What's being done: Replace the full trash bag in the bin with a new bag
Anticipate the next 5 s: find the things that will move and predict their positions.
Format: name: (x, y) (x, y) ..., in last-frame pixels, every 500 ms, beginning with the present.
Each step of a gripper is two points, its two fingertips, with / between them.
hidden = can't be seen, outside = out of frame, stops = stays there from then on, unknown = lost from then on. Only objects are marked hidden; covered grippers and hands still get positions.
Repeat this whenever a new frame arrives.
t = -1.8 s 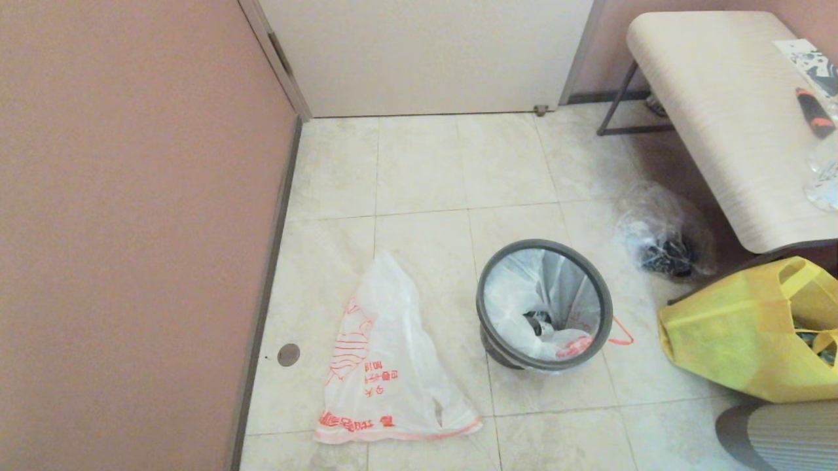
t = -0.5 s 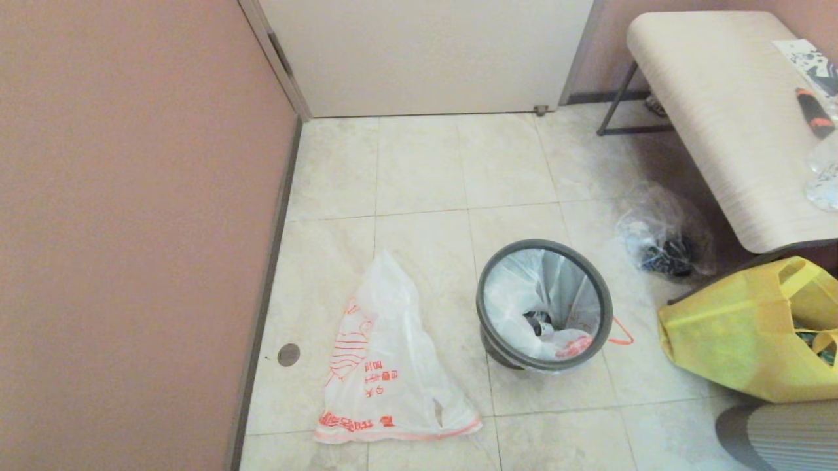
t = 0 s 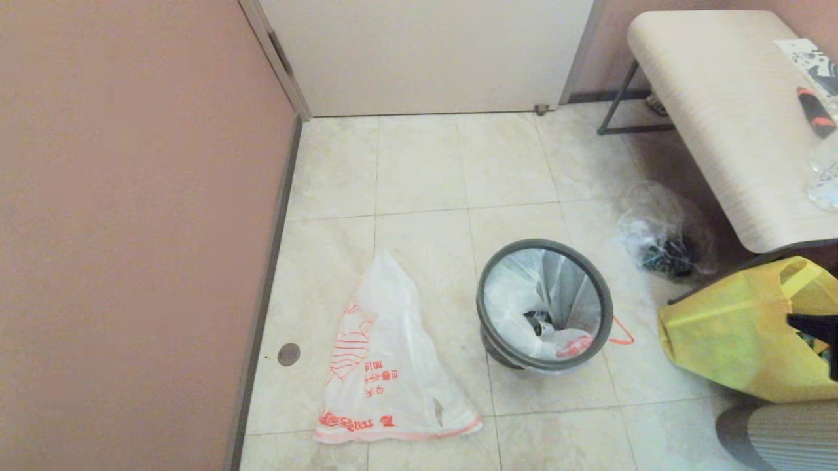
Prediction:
gray bin retaining ring: (545, 305) (545, 305) (545, 305) (548, 303) (548, 300) (547, 297) (552, 306) (618, 369) (657, 412) (642, 411) (609, 412)
robot's right gripper: (792, 314)/(794, 314) (652, 289)/(653, 289) (604, 290)/(632, 289) (612, 292)/(613, 292) (603, 283)/(604, 283) (606, 274)/(608, 274) (625, 275)/(627, 275) (686, 340)/(688, 340) (806, 431)/(809, 431) (742, 420)/(744, 420) (659, 384)/(670, 382)

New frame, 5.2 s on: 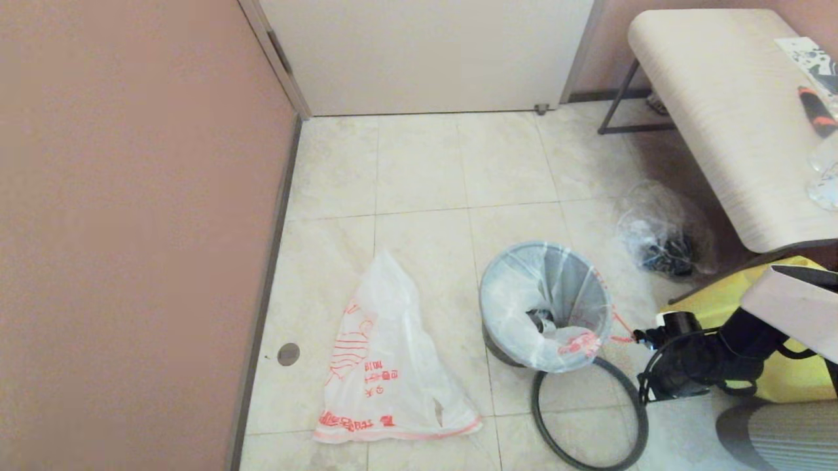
robot's right gripper: (650, 391)/(673, 387) (669, 381)/(695, 380) (657, 357)/(658, 357) (633, 335)/(651, 337) (610, 328)/(647, 332) (625, 330)/(626, 330) (629, 323)/(630, 324) (620, 317)/(621, 318) (600, 305)/(600, 305) (570, 291)/(571, 291) (572, 297)/(573, 297)

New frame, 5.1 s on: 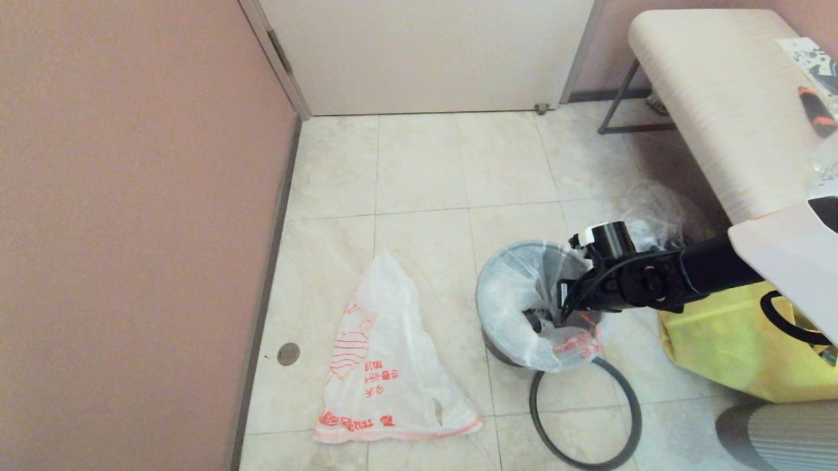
used white drawstring trash bag: (541, 306) (538, 301) (537, 301) (537, 301) (537, 301) (537, 307) (542, 311) (548, 311) (530, 319) (526, 309) (524, 313)
robot's left gripper: outside outside (250, 268)/(251, 269) (432, 228)/(438, 230) (471, 282)/(498, 294) (478, 291)/(485, 294) (481, 293)/(487, 296) (488, 290)/(494, 292) (483, 282)/(489, 285) (474, 284)/(479, 286) (467, 286)/(472, 288)
robot's right gripper: (570, 297)/(571, 297) (569, 300)/(570, 301) (567, 299)/(567, 299) (568, 300)/(569, 300) (566, 302)/(567, 302) (566, 298)/(567, 298) (558, 284)/(559, 284) (553, 263)/(554, 264) (556, 272)/(557, 273) (558, 242)/(559, 242) (566, 220)/(567, 221)

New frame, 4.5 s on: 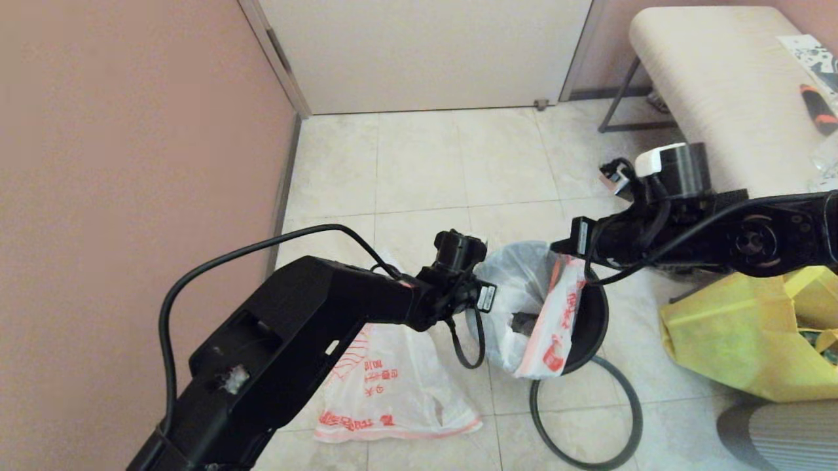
black trash bin: (540, 310) (533, 314) (529, 317) (535, 323) stops
robot's left gripper: (475, 285)/(480, 287) (467, 286)/(472, 287) (472, 288)/(477, 290) (478, 292)/(483, 294) (480, 292)/(486, 294) (480, 293)/(485, 295) (480, 293)/(485, 294) (479, 297)/(484, 299) (470, 289)/(490, 295) (449, 274)/(488, 283) (388, 295)/(441, 302)
robot's right gripper: (558, 244)/(558, 244) (566, 222)/(566, 223) (585, 244)/(585, 244) (562, 266)/(588, 277) (548, 274)/(587, 293) (533, 270)/(565, 286) (544, 276)/(545, 277) (536, 253)/(536, 253) (539, 242)/(539, 243) (529, 227)/(529, 228) (532, 179)/(533, 180)

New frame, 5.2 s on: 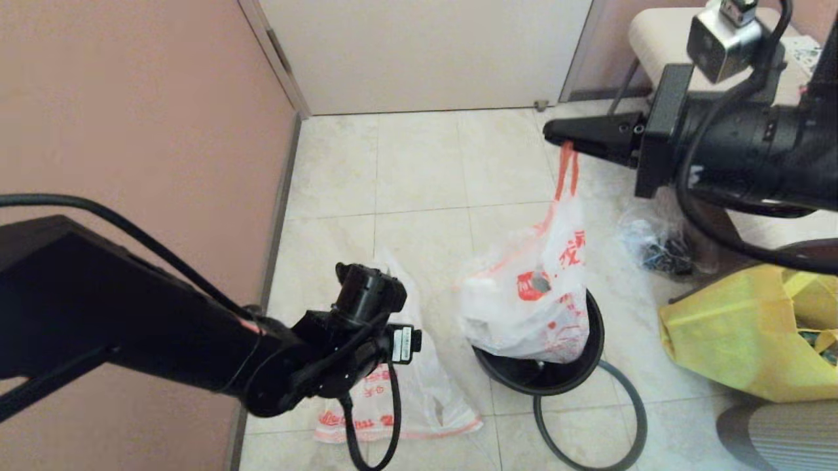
used white drawstring trash bag: (529, 284) (552, 211) (593, 149) (655, 122) (644, 177) (620, 236) stops
robot's left gripper: (361, 328)/(418, 333) (346, 360)/(404, 362) (352, 369)/(408, 371) (353, 371)/(408, 373) (355, 371)/(411, 374) (357, 374)/(411, 378) (360, 373)/(414, 378) (360, 380)/(413, 387) (341, 361)/(394, 365) (353, 345)/(404, 348) (372, 312)/(418, 314)
robot's right gripper: (550, 124)/(550, 125) outside outside outside (724, 45)/(726, 45) (682, 185)/(686, 185) (687, 213)/(731, 210) (684, 278)/(733, 280) (775, 310)/(776, 310) outside outside

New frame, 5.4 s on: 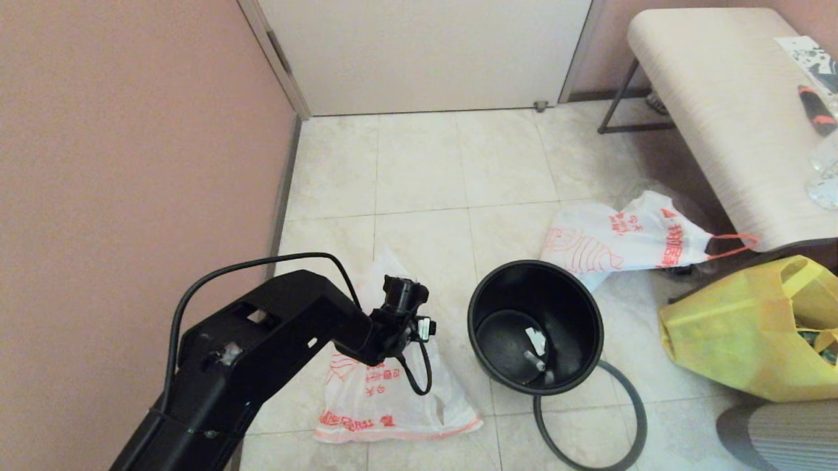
empty white trash bag: (389, 365) (388, 365) (382, 367) (370, 373) (389, 358) (454, 361) (510, 366) (492, 375) (482, 373) (468, 377) (454, 382)
robot's left gripper: (388, 319)/(431, 324) (394, 328)/(415, 330) (371, 331)/(371, 331) (348, 334)/(350, 335) (361, 360)/(363, 361) (470, 360)/(471, 361) (500, 365)/(501, 365) (486, 339)/(487, 340) (484, 325)/(485, 326) (469, 316)/(470, 316) (465, 314)/(466, 314)
robot's right gripper: outside outside outside outside outside (832, 282)/(834, 283) (824, 260)/(826, 261) (775, 245)/(776, 246) (646, 283)/(647, 283) (580, 327)/(581, 327) (533, 333)/(534, 333)

